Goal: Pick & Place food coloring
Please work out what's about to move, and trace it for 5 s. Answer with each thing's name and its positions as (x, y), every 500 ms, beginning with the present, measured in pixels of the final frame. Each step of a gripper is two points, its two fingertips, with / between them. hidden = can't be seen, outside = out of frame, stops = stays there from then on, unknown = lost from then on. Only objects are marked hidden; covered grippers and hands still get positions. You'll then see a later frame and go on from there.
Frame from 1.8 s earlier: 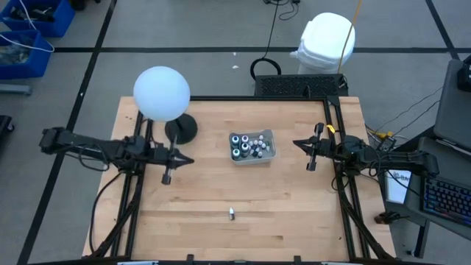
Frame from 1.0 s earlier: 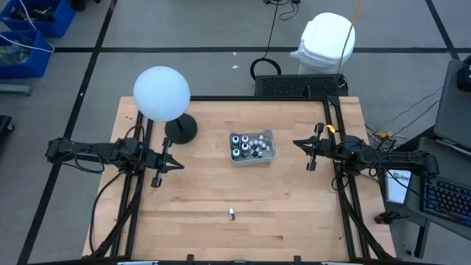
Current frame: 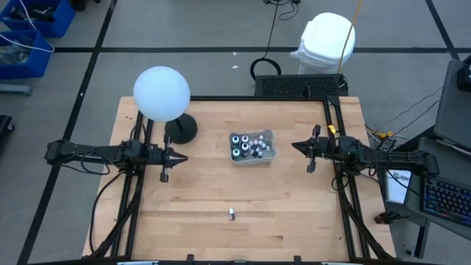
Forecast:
robot's right gripper: (292, 144)/(292, 144) (290, 150)/(290, 150) (268, 164)/(268, 164) (245, 178)/(245, 178) (236, 195)/(236, 195) (228, 214)/(228, 214) (222, 216)/(222, 216) (216, 222)/(217, 219) (226, 214)/(230, 207) (224, 215)/(230, 207) (228, 216)/(236, 208)

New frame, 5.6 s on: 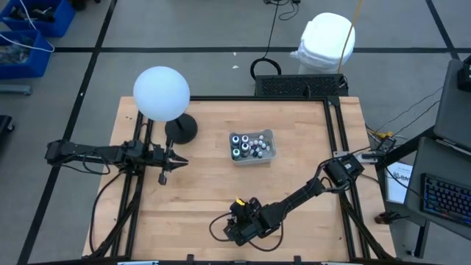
small food coloring bottle: hidden hidden (230, 213) (226, 214) (224, 208) (222, 203) stops
robot's left gripper: (189, 162)/(189, 164) (189, 162)/(189, 164) (189, 162)/(189, 164) (187, 171)/(186, 174) (186, 181)/(185, 184) (196, 185)/(195, 187) (207, 199)/(205, 205) (217, 204)/(216, 207) (220, 202)/(219, 204) stops
robot's right gripper: (229, 219)/(237, 211) (233, 216)/(236, 211) (232, 214)/(234, 212) (227, 214)/(228, 211) (226, 212)/(226, 209) (223, 202)/(223, 199) (225, 209)/(225, 205) (223, 207)/(223, 203) stops

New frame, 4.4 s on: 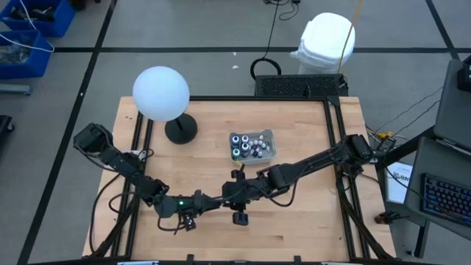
small food coloring bottle: (220, 201) (220, 201) (220, 201) hidden hidden hidden (222, 204) (221, 209) (220, 212) (221, 210) (223, 208)
robot's right gripper: (222, 204)/(223, 201) (223, 204)/(223, 200) (223, 204)/(223, 201) (224, 209)/(224, 206) (223, 207)/(223, 204) (223, 205)/(222, 200) (227, 204)/(227, 192) (241, 197)/(244, 189) (242, 214)/(243, 208) (234, 215)/(234, 211) (230, 209)/(231, 206)

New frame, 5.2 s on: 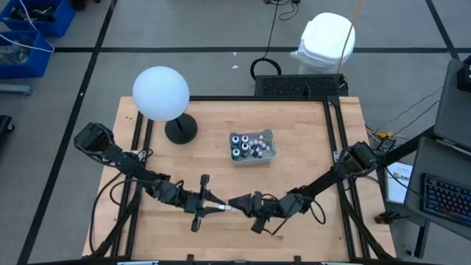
small food coloring bottle: (224, 208) (225, 204) (225, 204) (225, 203) (227, 199) (234, 179) (242, 158) hidden hidden hidden hidden
robot's left gripper: (227, 205)/(226, 210) (229, 201)/(228, 206) (229, 201)/(228, 206) (229, 201)/(228, 206) (228, 200)/(227, 205) (233, 184)/(233, 188) (248, 156)/(248, 160) (265, 141)/(264, 145) stops
robot's right gripper: (228, 203)/(229, 200) (227, 202)/(228, 200) (227, 201)/(227, 200) (227, 201)/(227, 199) (229, 198)/(230, 194) (245, 200)/(248, 194) (254, 204)/(255, 201) (258, 207)/(258, 207) (278, 224)/(278, 224) (277, 212)/(277, 212) (281, 215)/(281, 215)

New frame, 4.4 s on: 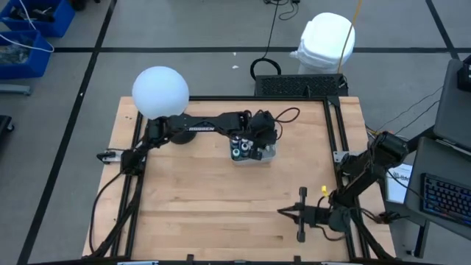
robot's left gripper: (269, 138)/(268, 141) (265, 139)/(264, 142) (268, 137)/(267, 140) (266, 142)/(265, 145) (267, 143)/(266, 147) (269, 143)/(268, 148) (270, 137)/(267, 144) (197, 163)/(197, 163) (174, 190)/(174, 190) (172, 183)/(172, 183) (172, 182)/(172, 182)
robot's right gripper: (278, 212)/(278, 212) (281, 215)/(281, 215) (279, 211)/(279, 211) (277, 213)/(277, 213) (277, 215)/(277, 215) (277, 215)/(277, 215) (277, 215)/(277, 215) (276, 213)/(276, 213) (273, 209)/(273, 209) (266, 203)/(266, 203) (275, 178)/(275, 178)

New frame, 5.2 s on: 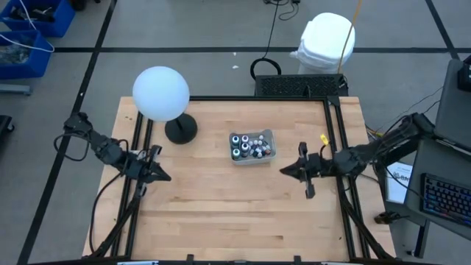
robot's left gripper: (173, 181)/(173, 181) (171, 167)/(171, 167) (179, 167)/(179, 167) (182, 168)/(182, 169) (184, 166)/(184, 166) (180, 159)/(180, 159) (184, 158)/(184, 159) stops
robot's right gripper: (280, 170)/(280, 170) (296, 151)/(296, 151) (298, 154)/(298, 154) (294, 153)/(294, 153) (299, 155)/(299, 155) (301, 154)/(301, 154) (297, 151)/(297, 151) stops

